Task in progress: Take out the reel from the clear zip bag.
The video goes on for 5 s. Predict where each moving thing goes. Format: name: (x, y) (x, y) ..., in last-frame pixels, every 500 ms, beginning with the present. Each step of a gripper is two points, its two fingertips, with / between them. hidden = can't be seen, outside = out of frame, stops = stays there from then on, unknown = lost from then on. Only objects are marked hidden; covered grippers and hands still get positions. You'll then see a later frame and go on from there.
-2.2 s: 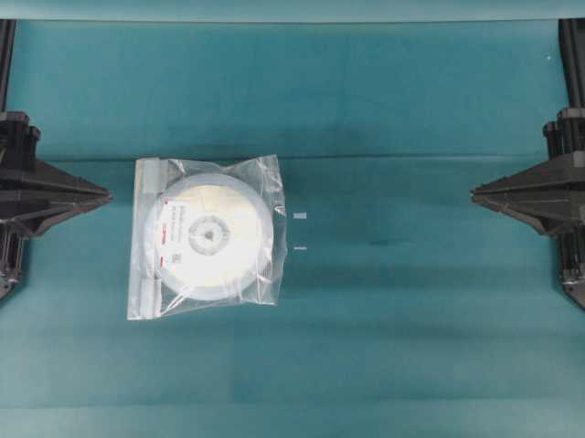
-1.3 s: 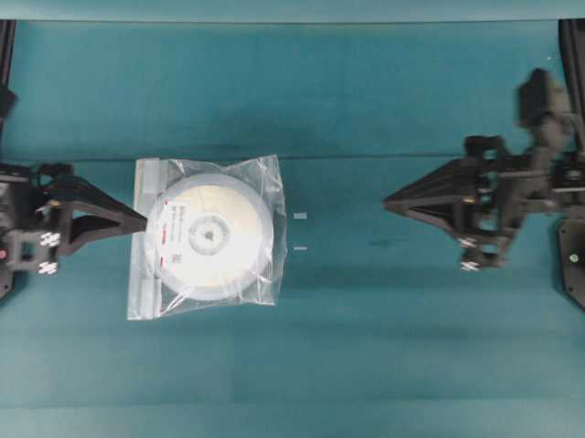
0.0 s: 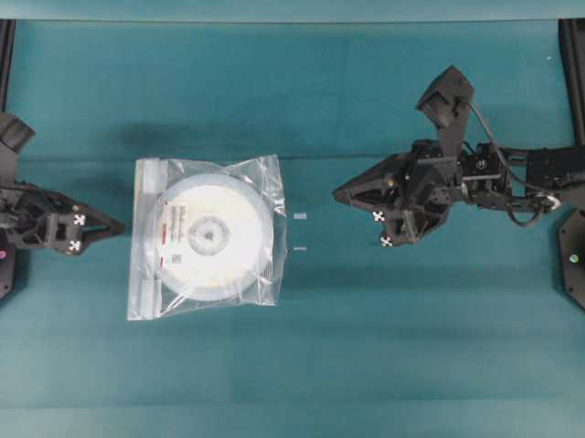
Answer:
robot's left gripper: (135, 223)/(150, 234) (146, 231)/(165, 236) (163, 234)/(181, 240) (166, 236)/(179, 240) (169, 239)/(169, 239) stops
robot's right gripper: (342, 190)/(344, 188) (342, 190)/(344, 188) (342, 190)/(344, 188) (343, 191)/(345, 189) (344, 199)/(345, 196) (298, 224)/(327, 206) (274, 229)/(311, 213) (251, 231)/(289, 215) (240, 231)/(278, 215) (242, 230)/(276, 215) (253, 226)/(270, 219)

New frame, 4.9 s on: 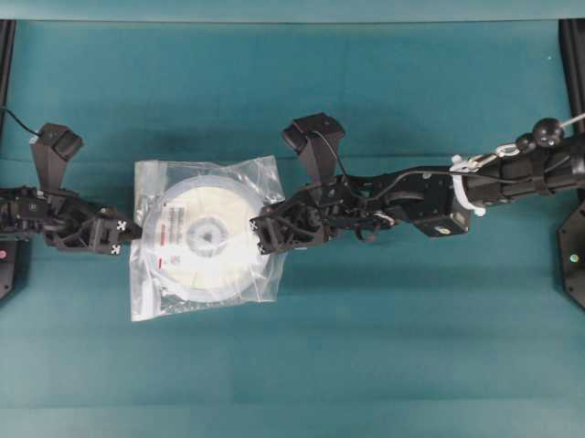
white component reel: (207, 238) (215, 239) (224, 240) (242, 240) (265, 241) (288, 242) (314, 244) (323, 245) (333, 246) (348, 245) (362, 243)
robot's right gripper: (249, 227)/(271, 218) (258, 224)/(266, 221) (266, 225)/(273, 222) (299, 226)/(306, 223) (321, 227)/(328, 225) (343, 230)/(349, 228) (372, 232)/(379, 230) (377, 232)/(384, 230) (392, 232)/(396, 231) (407, 231)/(411, 230) (423, 226)/(427, 225)

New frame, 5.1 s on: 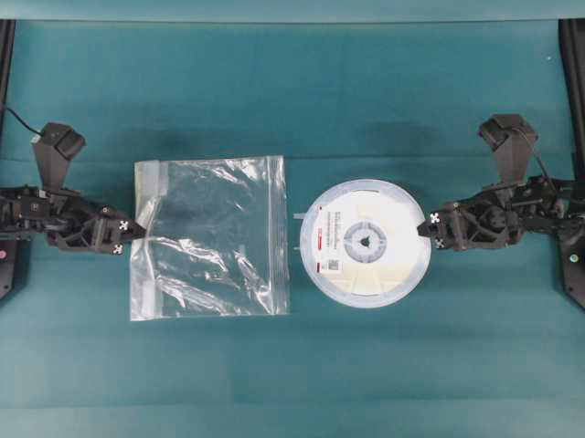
robot's left gripper: (172, 235)/(172, 235) (173, 235)/(173, 235) (175, 235)/(175, 235) (176, 234)/(176, 234) (174, 231)/(181, 236) (166, 226)/(189, 241) (149, 222)/(168, 239) (133, 211)/(140, 243) (132, 208)/(132, 255) (134, 201)/(131, 254) (134, 198)/(130, 253)
robot's right gripper: (424, 226)/(428, 225) (424, 227)/(428, 226) (422, 232)/(435, 229) (407, 234)/(444, 226) (405, 232)/(442, 225) (398, 229)/(434, 220) (399, 216)/(428, 203) (401, 218)/(424, 186) (422, 220)/(433, 167) (450, 231)/(453, 167) (459, 236)/(460, 170)

